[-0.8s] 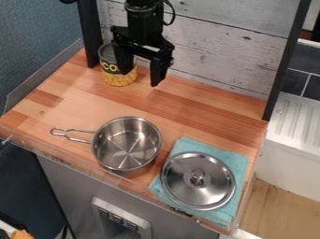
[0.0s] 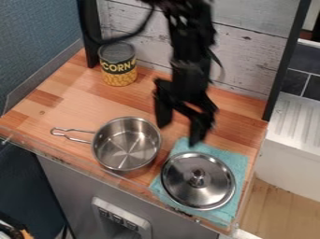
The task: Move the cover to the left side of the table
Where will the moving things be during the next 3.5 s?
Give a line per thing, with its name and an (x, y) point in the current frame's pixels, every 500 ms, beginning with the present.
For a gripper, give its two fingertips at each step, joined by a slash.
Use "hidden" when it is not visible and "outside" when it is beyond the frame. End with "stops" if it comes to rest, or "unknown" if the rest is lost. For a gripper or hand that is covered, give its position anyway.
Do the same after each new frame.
round steel lid: (198, 181) (198, 181) (197, 181) (190, 144) (155, 98) (96, 84) (68, 84) (69, 93)
black robot gripper: (162, 127)/(193, 145) (179, 155)/(207, 180) (189, 173)/(205, 185) (185, 142)/(197, 147) (149, 96)/(162, 99) (90, 82)/(103, 83) (62, 83)/(74, 84) (63, 92)/(75, 92)

